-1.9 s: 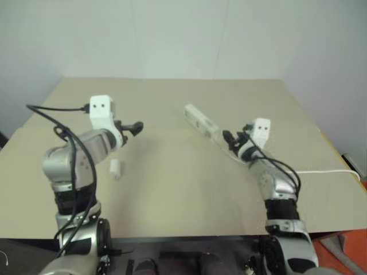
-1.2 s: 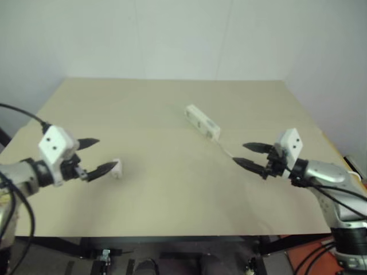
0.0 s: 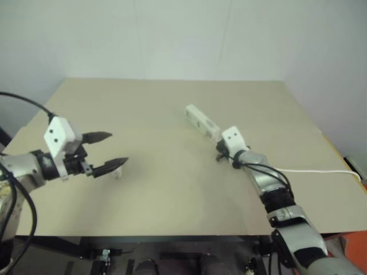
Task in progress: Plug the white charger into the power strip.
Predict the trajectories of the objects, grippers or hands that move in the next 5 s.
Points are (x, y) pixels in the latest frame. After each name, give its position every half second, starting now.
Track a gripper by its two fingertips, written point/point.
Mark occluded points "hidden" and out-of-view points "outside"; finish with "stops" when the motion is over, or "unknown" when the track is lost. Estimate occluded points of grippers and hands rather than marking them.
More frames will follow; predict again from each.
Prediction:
white power strip with blue sockets: (202, 122) (200, 122) (190, 143) (180, 163) (175, 180) (175, 180) (175, 180) (173, 181) (171, 183) (171, 187) (174, 189)
left gripper: (113, 134)/(129, 158) (114, 136)/(130, 159) (116, 137)/(131, 160) (118, 138)/(133, 161) (119, 138)/(135, 162) (119, 135)/(134, 159) (120, 135)/(135, 159) (121, 135)/(136, 159) (123, 130)/(135, 155) (120, 115)/(123, 142) (126, 119)/(114, 143)
right gripper: (217, 150)/(224, 145) (215, 150)/(220, 146) (213, 163)/(216, 156) (210, 176)/(212, 167) (209, 186)/(209, 170) (197, 189)/(203, 167) (189, 193)/(195, 171) (183, 194)/(190, 174) (183, 195)/(187, 173) (183, 198)/(186, 176) (187, 201)/(189, 178)

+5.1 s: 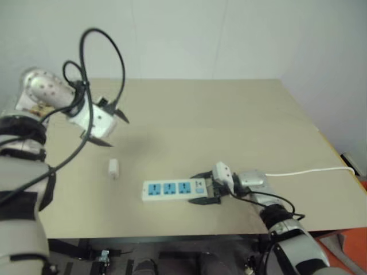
white charger: (113, 170) (113, 170) (111, 170) (111, 170) (111, 170) (112, 170) (114, 165) (101, 155) (115, 178) stops
left gripper: (130, 123)/(113, 146) (128, 129)/(113, 151) (100, 138)/(124, 141) (96, 146)/(122, 149) (94, 157)/(121, 160) (102, 164)/(121, 167) (107, 160)/(122, 162) (100, 152)/(112, 158) (112, 174)/(116, 187) (113, 174)/(116, 195) (114, 173)/(119, 190)

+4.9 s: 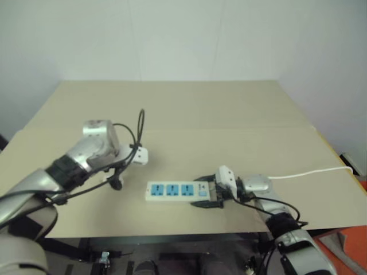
white charger: (114, 179) (112, 178) (112, 178) (160, 133) (185, 135) (183, 174) (185, 186) (187, 188) (188, 189) (189, 190) (187, 192)
left gripper: (114, 173)/(119, 190) (114, 172)/(120, 189) (114, 174)/(120, 185) (161, 125)/(167, 134) (185, 125)/(190, 134) (186, 166)/(187, 176) (189, 179)/(188, 190) (190, 180)/(191, 190) (192, 181)/(193, 192) (192, 182)/(193, 192) (190, 184)/(191, 195)

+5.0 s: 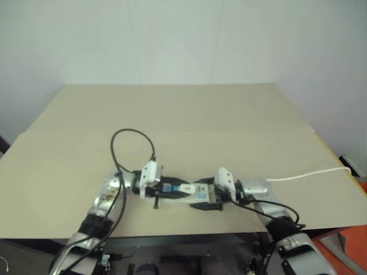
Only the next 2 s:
left gripper: (190, 184)/(191, 195) (186, 183)/(186, 204) (165, 141)/(166, 168) (144, 129)/(147, 157) (125, 144)/(128, 170)
right gripper: (189, 205)/(192, 182) (189, 206)/(192, 183) (189, 209)/(193, 183) (208, 206)/(209, 182) (244, 202)/(245, 176)

